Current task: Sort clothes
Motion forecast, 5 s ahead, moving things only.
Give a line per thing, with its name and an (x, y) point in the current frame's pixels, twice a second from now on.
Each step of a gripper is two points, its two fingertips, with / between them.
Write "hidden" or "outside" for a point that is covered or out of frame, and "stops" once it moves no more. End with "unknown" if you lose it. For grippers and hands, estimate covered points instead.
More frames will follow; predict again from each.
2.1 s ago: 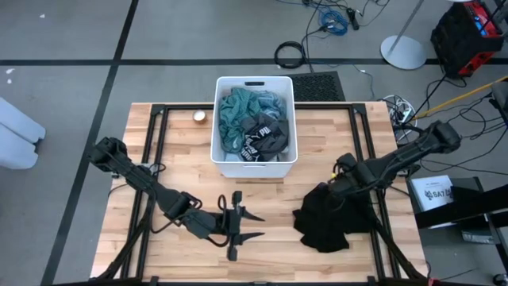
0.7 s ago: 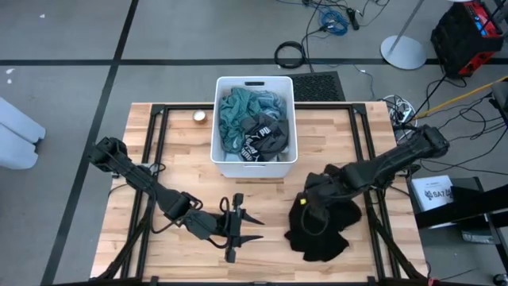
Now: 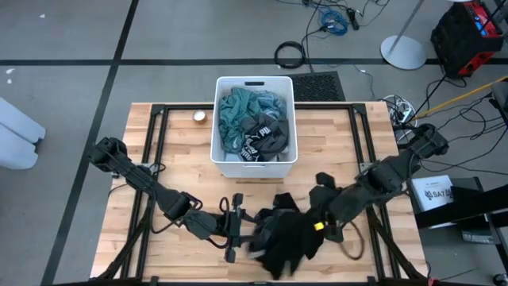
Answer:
black underwear with white tag: (281, 234) (285, 235) (289, 236) (292, 237) (292, 237) (292, 234) (292, 231) (292, 227) stops
plain black garment: (291, 236) (295, 234) (299, 232) (302, 230) (302, 230) (300, 230) (296, 229) (293, 229) stops
robot's left gripper: (265, 224)/(263, 236) (265, 224)/(263, 236) (265, 224)/(263, 236) (264, 224)/(263, 236) (264, 224)/(263, 236) (264, 224)/(263, 236) (264, 224)/(263, 236) (268, 226)/(266, 237) (257, 234)/(257, 245) (259, 227)/(260, 243) (267, 222)/(269, 242)
robot's right gripper: (306, 216)/(306, 216) (324, 212)/(324, 205) (303, 218)/(304, 208) (301, 225)/(302, 215) (303, 219)/(303, 219) (305, 222)/(305, 222) (312, 220)/(311, 219) (318, 213)/(318, 213) (325, 208)/(325, 208) stops

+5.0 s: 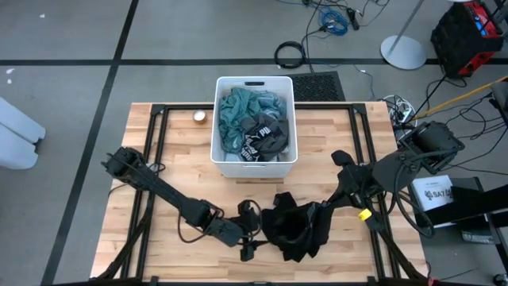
black underwear with white tag: (295, 225) (295, 224) (295, 223) (296, 222) (298, 222) (291, 223) (268, 193) (244, 204) (221, 215) (226, 233) (230, 232)
robot's left gripper: (267, 222)/(269, 242) (274, 218)/(276, 238) (276, 216)/(278, 236) (279, 217)/(280, 224) (276, 237)/(276, 237) (272, 233)/(272, 234) (255, 187)/(255, 187) (217, 174)/(217, 174) (202, 212)/(202, 212) (198, 262)/(198, 262) (210, 233)/(210, 233)
robot's right gripper: (326, 207)/(326, 207) (325, 205)/(325, 205) (324, 203)/(324, 203) (324, 203)/(324, 203) (317, 193)/(317, 192) (316, 189)/(316, 189) (302, 171)/(302, 171) (249, 185)/(249, 185) (253, 219)/(253, 219) (252, 258)/(252, 258) (240, 221)/(240, 221)

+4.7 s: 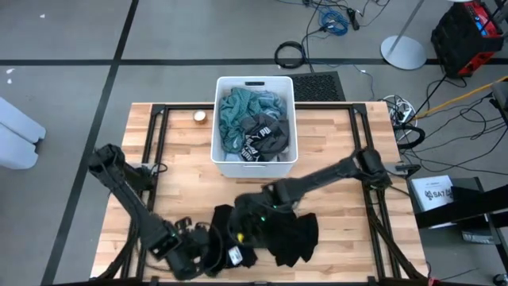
black underwear with white tag: (229, 240) (231, 226) (231, 225) (225, 224) (223, 225) (221, 223) stops
robot's left gripper: (202, 251)/(202, 251) (213, 221)/(213, 222) (214, 215)/(215, 221) (208, 199)/(211, 209) (204, 200)/(207, 212) (205, 201)/(208, 213) (206, 201)/(209, 212) (203, 202)/(207, 211) (207, 196)/(211, 204) (212, 194)/(216, 202) (209, 183)/(220, 198)
robot's right gripper: (239, 238)/(239, 238) (239, 211)/(239, 211) (244, 210)/(244, 210) (246, 210)/(246, 210) (229, 214)/(229, 214) (222, 200)/(222, 197) (234, 206)/(233, 193) (289, 227)/(287, 213) (302, 233)/(298, 219) (307, 229)/(303, 216) (308, 229)/(303, 215)

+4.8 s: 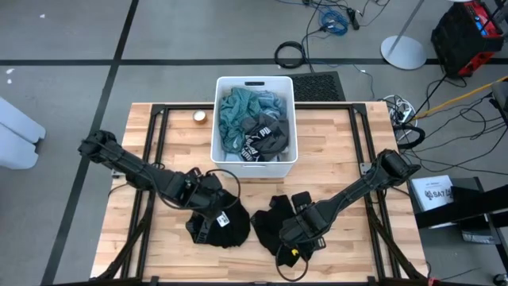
black underwear with white tag: (220, 220) (220, 220) (221, 220) (222, 220) (223, 219) (234, 190) (244, 163) (252, 146) (260, 130) (265, 116) (261, 113)
robot's left gripper: (212, 187)/(219, 200) (209, 191)/(219, 205) (218, 193)/(227, 206) (217, 195)/(221, 201) (230, 207)/(230, 207) (239, 192)/(239, 193) (241, 133)/(241, 134) (240, 61)/(240, 62) (263, 90)/(264, 91) (262, 120)/(263, 121) (261, 107)/(268, 114)

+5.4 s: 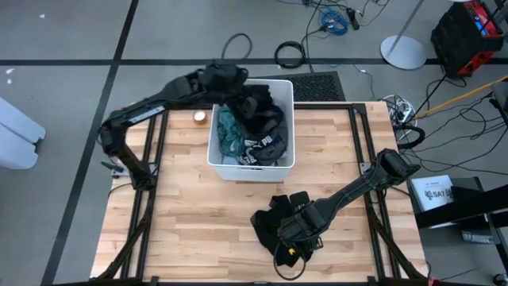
black underwear with white tag: (257, 110) (253, 102) (251, 105) (249, 110) (250, 114) (255, 118) (257, 120) stops
robot's left gripper: (253, 91)/(260, 99) (267, 61)/(275, 69) (278, 77)/(280, 83) (258, 64)/(268, 70) (277, 78)/(282, 83) (282, 71)/(282, 66) (286, 74)/(287, 68) (287, 76)/(287, 72) (286, 77)/(286, 74) (275, 58)/(277, 54) (277, 73)/(281, 69)
robot's right gripper: (304, 229)/(300, 216) (304, 229)/(301, 216) (305, 229)/(300, 216) (301, 224)/(296, 211) (295, 186)/(293, 170) (309, 149)/(310, 132) (280, 116)/(286, 102) (256, 115)/(260, 103) (260, 108)/(260, 108) (270, 131)/(270, 131) (272, 124)/(273, 120)

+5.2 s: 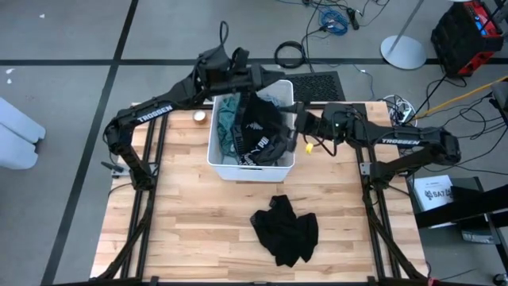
robot's left gripper: (279, 77)/(283, 74) (284, 88)/(288, 84) (285, 87)/(287, 86) (286, 86)/(286, 86) (286, 88)/(287, 88) (275, 70)/(276, 70) (268, 54)/(268, 54) (269, 60)/(269, 60) (260, 57)/(260, 57) (223, 92)/(224, 92) (236, 186)/(236, 187)
robot's right gripper: (269, 121)/(272, 109) (259, 120)/(266, 102) (259, 120)/(266, 102) (256, 117)/(263, 101) (257, 111)/(257, 111) (267, 119)/(267, 119) (262, 102)/(262, 102) (257, 115)/(258, 113) (268, 124)/(270, 111) (289, 135)/(289, 121) (315, 179)/(311, 165)

